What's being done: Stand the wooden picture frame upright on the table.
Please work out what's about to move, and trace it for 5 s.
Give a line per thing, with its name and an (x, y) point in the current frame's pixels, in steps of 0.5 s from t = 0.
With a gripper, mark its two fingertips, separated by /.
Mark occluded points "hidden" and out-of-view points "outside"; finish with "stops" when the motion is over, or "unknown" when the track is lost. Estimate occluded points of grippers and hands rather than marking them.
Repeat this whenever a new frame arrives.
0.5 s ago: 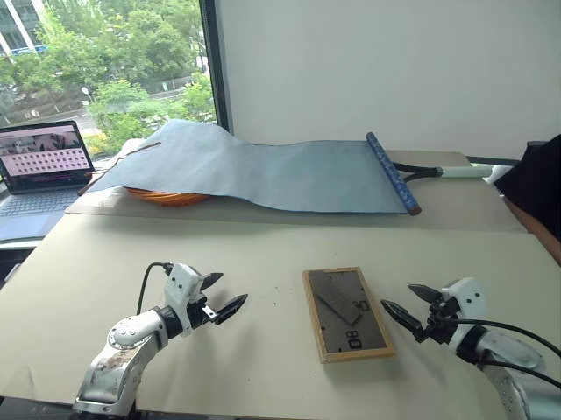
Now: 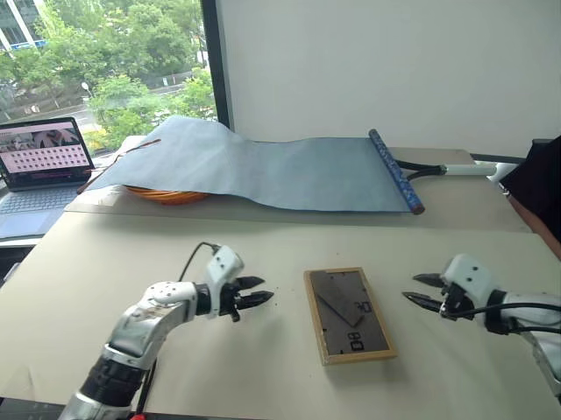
wooden picture frame: (345, 314) (318, 314) (291, 313) (286, 313) (289, 312) (299, 307) (297, 299) (280, 278) (293, 285) (289, 283) (287, 276)
left gripper: (265, 281)/(274, 294) (258, 292)/(264, 301) (251, 304)/(253, 308) (235, 304)/(234, 307) (256, 336)/(252, 339) (285, 323)/(276, 329) (280, 314)/(274, 321) (261, 293)/(258, 300) (273, 297)/(268, 303) (271, 294)/(266, 299) (261, 285)/(255, 291)
right gripper: (412, 277)/(401, 293) (370, 294)/(364, 305) (327, 312)/(327, 317) (330, 312)/(330, 314) (335, 314)/(335, 317) (331, 315)/(331, 321) (328, 313)/(328, 318) (344, 254)/(339, 262) (302, 265)/(288, 293) (306, 256)/(301, 292) (322, 252)/(315, 271)

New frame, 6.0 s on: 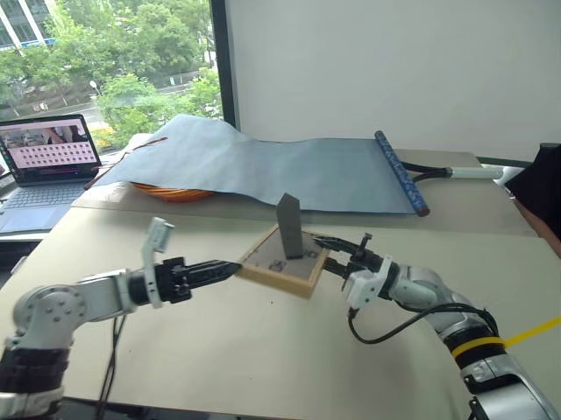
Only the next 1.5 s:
wooden picture frame: (286, 259) (303, 215) (301, 240) (301, 242)
left gripper: (242, 266)/(235, 271) (205, 270)/(220, 285) (210, 280)/(225, 294) (213, 276)/(229, 292)
right gripper: (316, 261)/(312, 238) (306, 246)/(309, 244) (302, 270)/(306, 269) (304, 283)/(316, 271)

